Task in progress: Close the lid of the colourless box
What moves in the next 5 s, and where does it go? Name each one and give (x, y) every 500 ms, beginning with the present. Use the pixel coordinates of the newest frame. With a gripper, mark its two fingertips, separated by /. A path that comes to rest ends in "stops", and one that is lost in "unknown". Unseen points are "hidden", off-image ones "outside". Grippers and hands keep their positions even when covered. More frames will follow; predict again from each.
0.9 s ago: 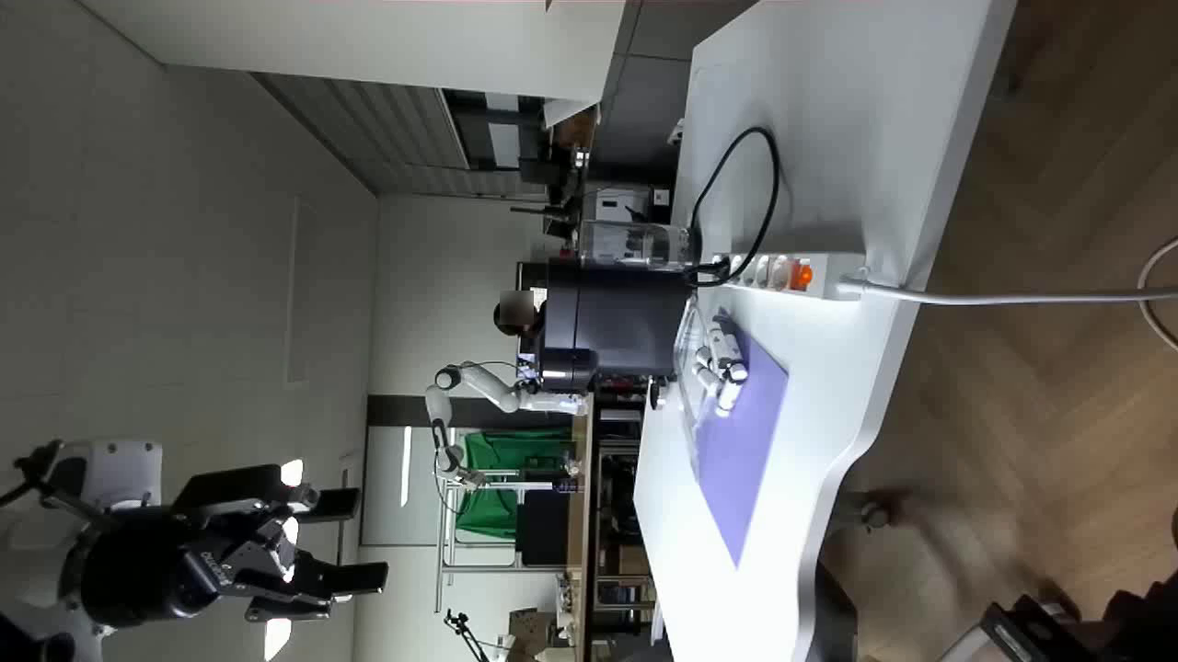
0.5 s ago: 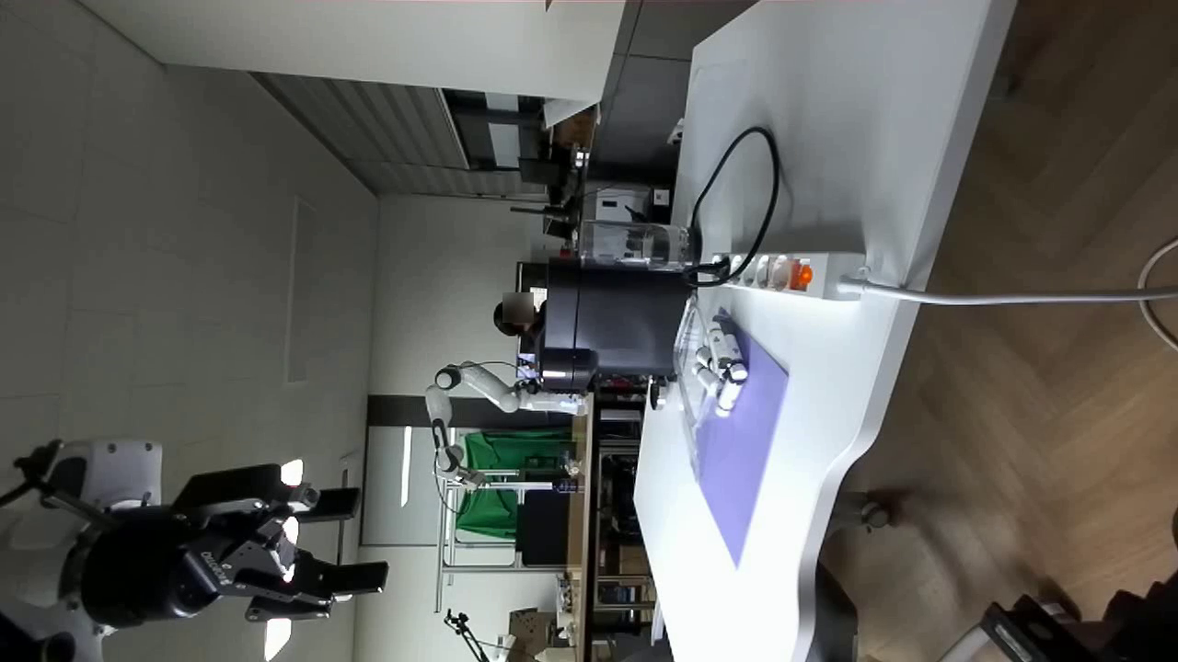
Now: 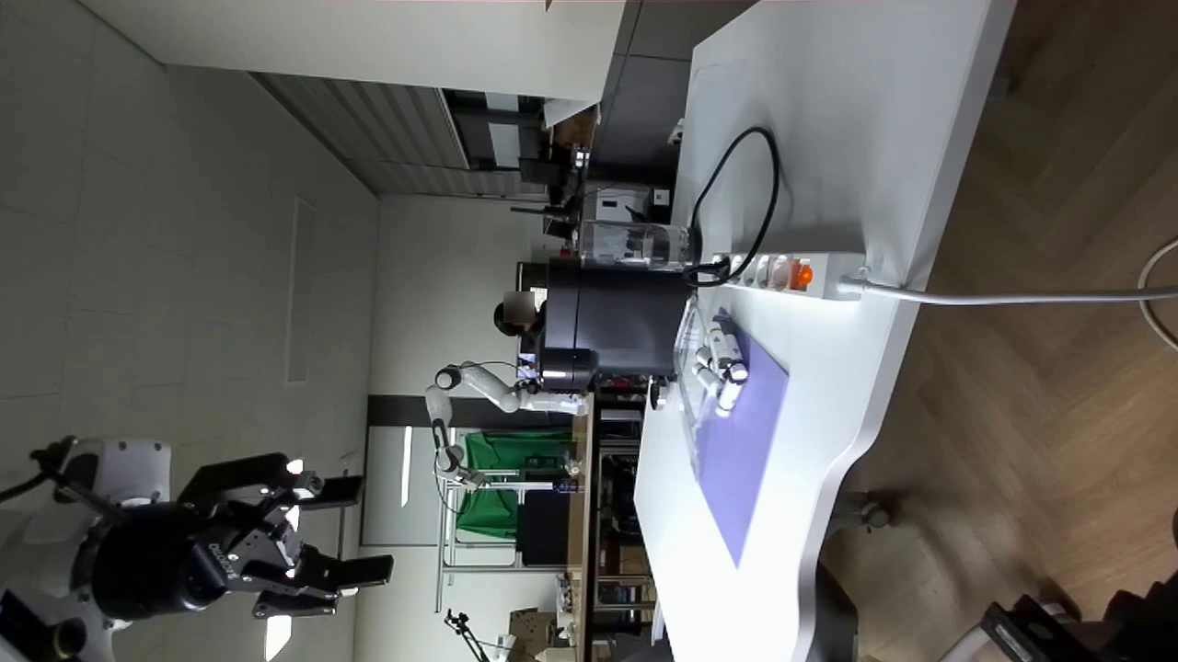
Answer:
black two-finger gripper: (361, 489)/(390, 568) (468, 451)/(497, 544) (528, 417)/(565, 489) (509, 398)/(550, 453) (503, 395)/(545, 447) (511, 400)/(553, 450) (541, 410)/(583, 456) (604, 424)/(646, 464) (646, 437)/(688, 471) (656, 448)/(700, 475) (662, 458)/(703, 478)

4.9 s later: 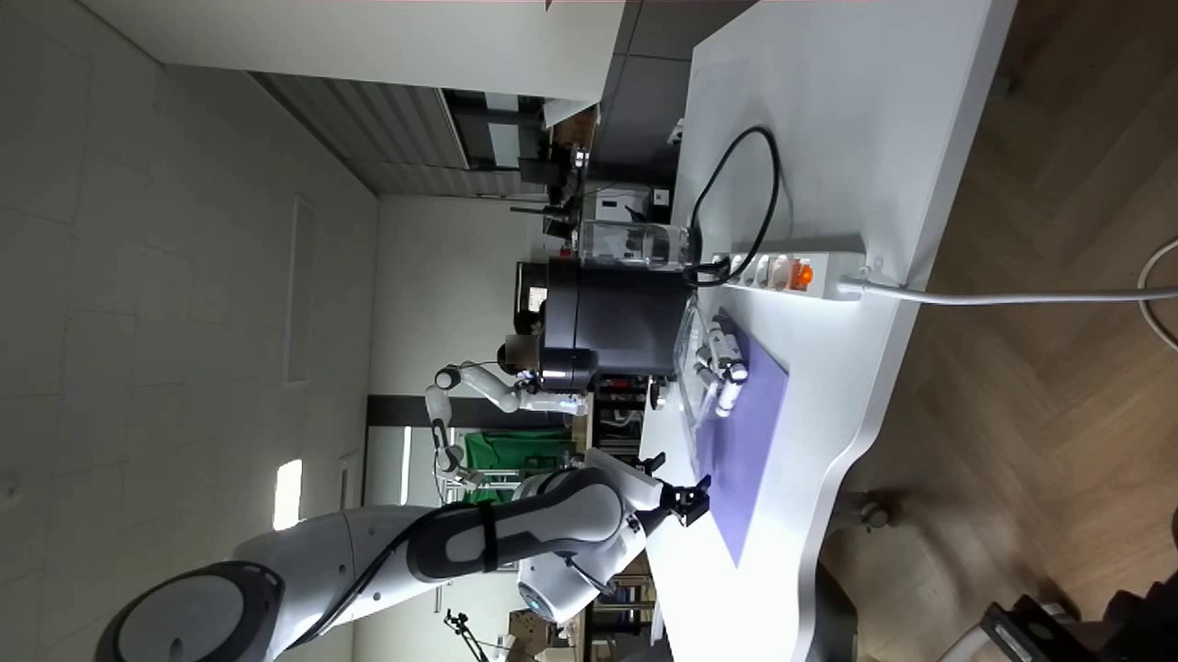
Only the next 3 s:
clear plastic box lid: (688, 425) (679, 425) (670, 425) (654, 404) (670, 382) (685, 364) (687, 364)
black two-finger gripper: (663, 456)/(709, 478) (661, 464)/(687, 478) (659, 473)/(666, 478) (640, 442)/(647, 447) (594, 374)/(623, 389) (562, 313)/(609, 339) (589, 289)/(631, 335)

